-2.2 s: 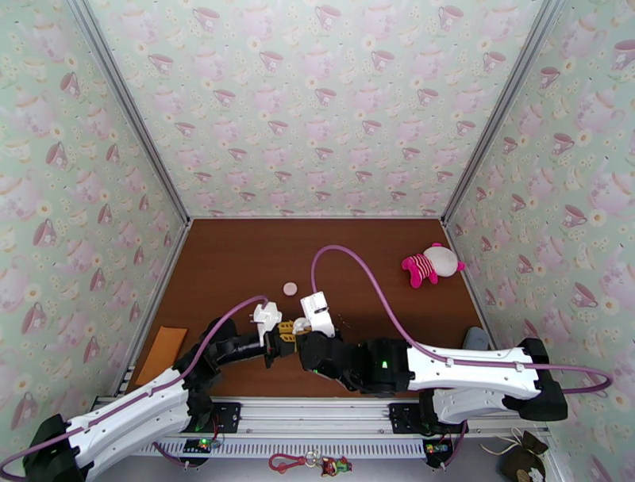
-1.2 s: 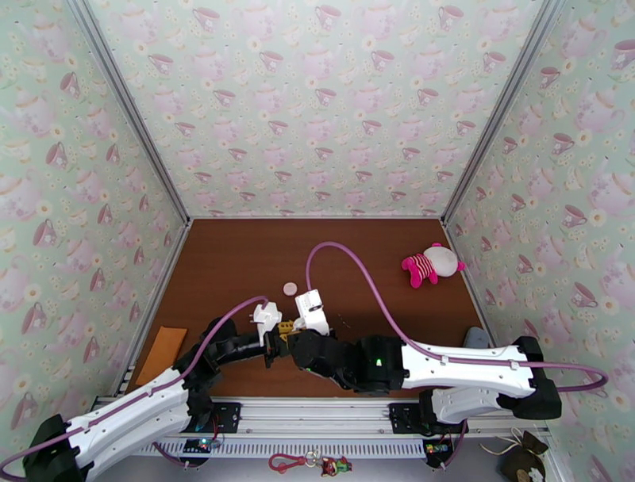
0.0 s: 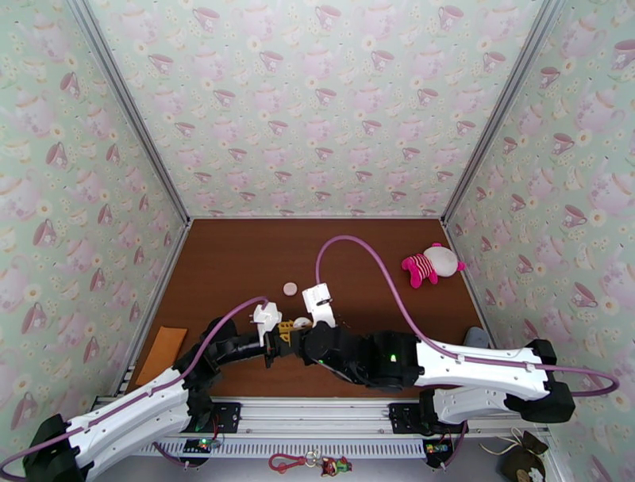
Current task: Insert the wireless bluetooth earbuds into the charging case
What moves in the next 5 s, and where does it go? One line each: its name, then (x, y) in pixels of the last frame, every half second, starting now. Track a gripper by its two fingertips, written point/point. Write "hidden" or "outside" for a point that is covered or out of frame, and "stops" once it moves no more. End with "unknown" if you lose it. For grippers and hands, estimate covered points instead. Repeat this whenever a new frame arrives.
white charging case: (302, 326) (302, 327) (302, 327) (302, 328) (302, 328) (294, 330) (277, 334) (268, 336) stops
left gripper: (300, 322)/(301, 336) (300, 322)/(301, 337) (300, 322)/(301, 337) (300, 323)/(301, 338) (300, 323)/(301, 338) (290, 325)/(294, 340) (272, 329)/(280, 343) (261, 331)/(272, 345) stops
right gripper: (294, 334)/(317, 330) (291, 335)/(308, 331) (293, 335)/(307, 331) (295, 335)/(309, 332) (298, 335)/(311, 332) (301, 342)/(313, 340) (302, 355)/(316, 356) (297, 361)/(310, 358) stops

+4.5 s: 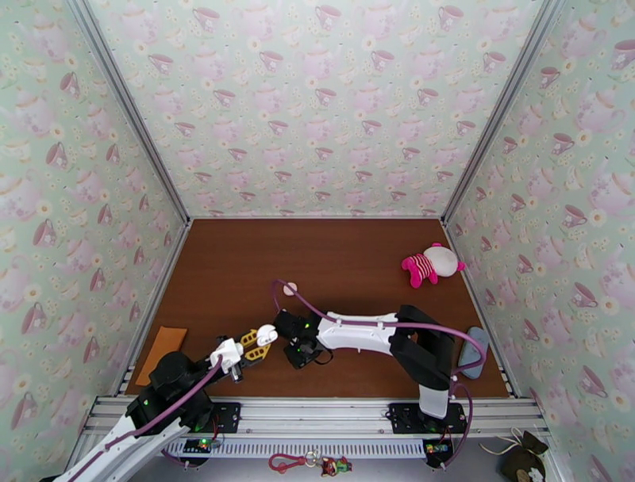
right gripper: (295, 361)/(308, 355) (295, 360)/(308, 355) (303, 355)/(316, 352) (307, 353)/(321, 353) (306, 348)/(320, 349) (304, 346)/(318, 348) (301, 347)/(315, 350) (297, 352)/(311, 354) (295, 351)/(310, 351) (300, 354)/(313, 349) (301, 356)/(313, 350)

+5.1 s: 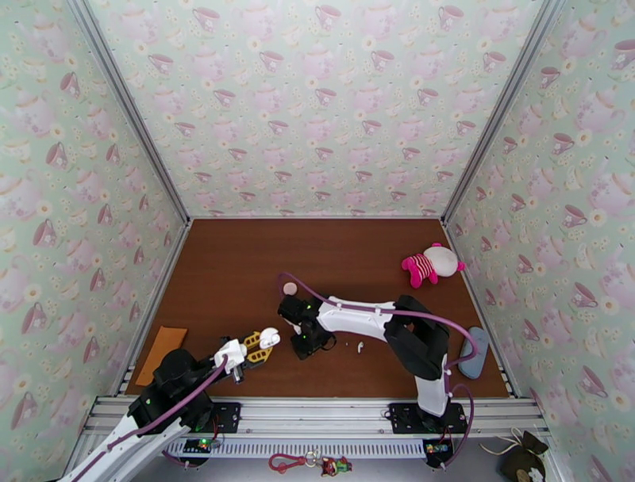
left gripper: (262, 332)/(273, 346) (262, 332)/(273, 346) (262, 332)/(273, 346) (262, 332)/(273, 346) (263, 333)/(273, 347) (268, 332)/(277, 347) (272, 330)/(279, 345) (273, 327)/(279, 342) stops
right gripper: (301, 357)/(313, 350) (302, 357)/(313, 350) (302, 354)/(316, 349) (305, 352)/(313, 350) (308, 349)/(313, 349) (310, 346)/(315, 346) (303, 343)/(308, 343) (291, 341)/(296, 340) (279, 338)/(284, 338) (275, 335)/(280, 334) (274, 333)/(279, 332)

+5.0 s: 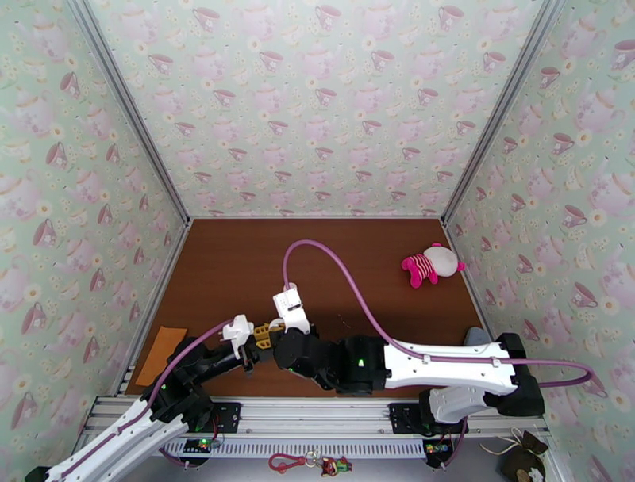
right gripper: (274, 333)/(279, 332) (275, 333)/(280, 332) (275, 334)/(280, 333) (275, 335)/(280, 334) (275, 336)/(280, 335) (275, 338)/(280, 337) (275, 341)/(281, 339) (270, 340)/(277, 337) (265, 340)/(278, 335) stops

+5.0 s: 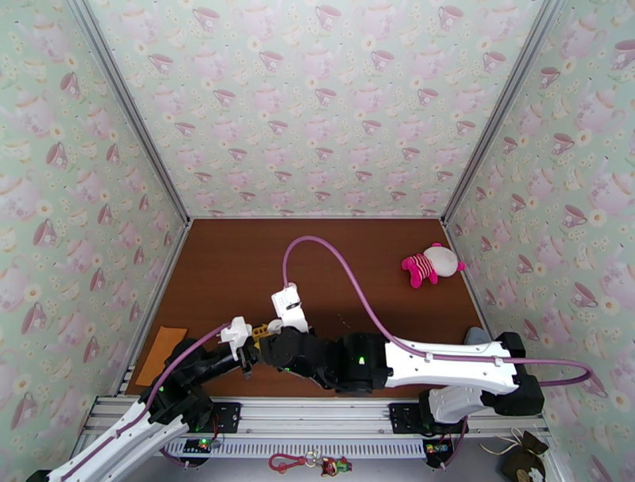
white charging case: (276, 328) (276, 328) (276, 329) (275, 329) (280, 337) (285, 348) stops
white earbud: hidden hidden hidden hidden (278, 341) (283, 352) stops
left gripper: (273, 324)/(277, 339) (273, 324)/(277, 339) (273, 324)/(277, 339) (272, 324)/(276, 339) (276, 331)/(282, 347) (281, 341)/(286, 358) stops
right gripper: (262, 338)/(286, 332) (266, 338)/(290, 332) (259, 346)/(283, 337) (254, 342)/(278, 334) (310, 318)/(335, 322) (353, 340)/(374, 345) (346, 348)/(369, 352) (346, 348)/(368, 350) stops

